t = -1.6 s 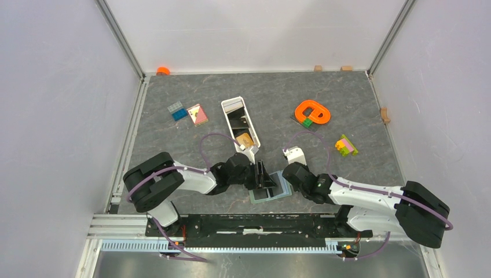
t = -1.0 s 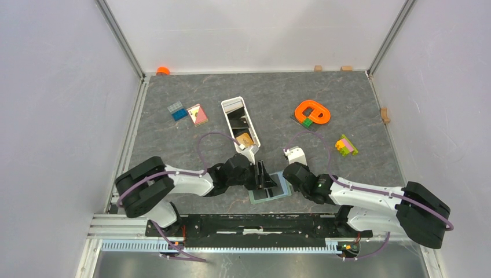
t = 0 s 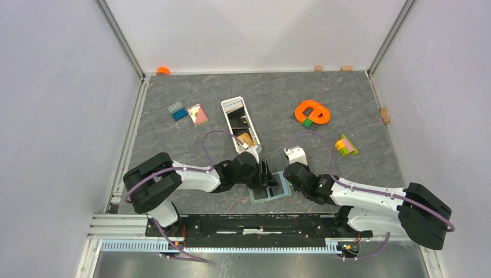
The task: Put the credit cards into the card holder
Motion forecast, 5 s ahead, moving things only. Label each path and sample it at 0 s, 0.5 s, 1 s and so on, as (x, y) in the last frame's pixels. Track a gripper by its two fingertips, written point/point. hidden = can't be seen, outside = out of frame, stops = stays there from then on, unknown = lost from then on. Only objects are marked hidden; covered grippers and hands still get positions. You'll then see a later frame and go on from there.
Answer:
black credit card: (276, 185) (279, 186) (279, 186) (278, 185) (278, 185) (277, 185) (276, 185) (275, 185) (271, 186) (268, 186) (265, 187)
robot's left gripper: (268, 185)/(278, 184) (273, 184)/(283, 184) (268, 183)/(281, 184) (250, 187)/(262, 188) (246, 189)/(255, 190) stops
robot's right gripper: (296, 177)/(296, 177) (296, 177)/(296, 177) (293, 177)/(302, 174) (281, 175)/(286, 172) (284, 184)/(289, 181) (284, 185)/(286, 183) (283, 185)/(286, 184) (281, 185)/(283, 185) (277, 185)/(278, 185) (272, 184)/(273, 184) (266, 188)/(270, 185)

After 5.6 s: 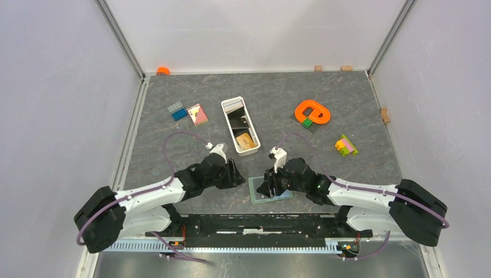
white rectangular tray: (240, 126) (240, 126) (240, 126) (242, 125) (251, 121) stops
gold credit card: (245, 141) (245, 141) (245, 141) (250, 139) (265, 131) (269, 131) hidden hidden (270, 133) stops
robot's left gripper: (235, 181)/(244, 180) (218, 156)/(232, 154) (226, 149)/(238, 146) (242, 147)/(252, 144) (270, 142)/(279, 141) (219, 131)/(236, 128) (200, 135)/(220, 135) stops
robot's right gripper: (257, 190)/(263, 184) (253, 160)/(268, 150) (258, 139)/(274, 130) (258, 132)/(275, 123) (275, 131)/(295, 125) (260, 124)/(281, 121) (238, 114)/(256, 114) (232, 111)/(247, 113) (233, 109)/(244, 111) (235, 108)/(243, 110) (238, 109)/(242, 109)

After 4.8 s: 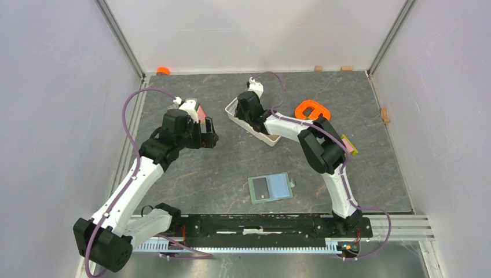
white rectangular tray: (253, 121) (253, 121) (252, 121) (252, 121) (252, 121) (252, 121) (252, 121) (253, 121) (266, 125) (275, 128) (275, 128)
gold credit card: (270, 133) (269, 132) (269, 132) (269, 132) (269, 132) (269, 132) hidden (270, 131) (282, 130) hidden hidden
robot's right gripper: (237, 109)/(242, 110) (237, 107)/(239, 108) (241, 107)/(249, 109) (239, 109)/(247, 111) (238, 107)/(243, 108) (239, 110)/(247, 112) (251, 120)/(264, 123) (267, 124)/(282, 126) (286, 122)/(301, 123) (279, 126)/(294, 123) (268, 127)/(280, 122)

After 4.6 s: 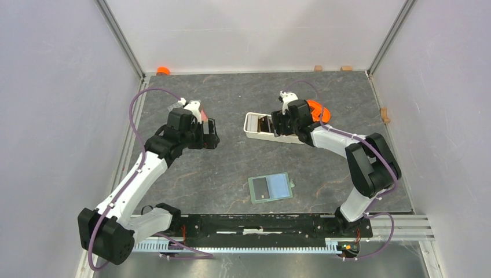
robot's right gripper: (274, 128)/(289, 124) (266, 125)/(277, 121) (261, 126)/(268, 124) (259, 125)/(264, 124) (259, 126)/(267, 123) (258, 126)/(263, 124) (256, 127)/(261, 125) (254, 125)/(258, 124) (254, 127)/(263, 124) (247, 128)/(259, 125) (247, 127)/(256, 125)

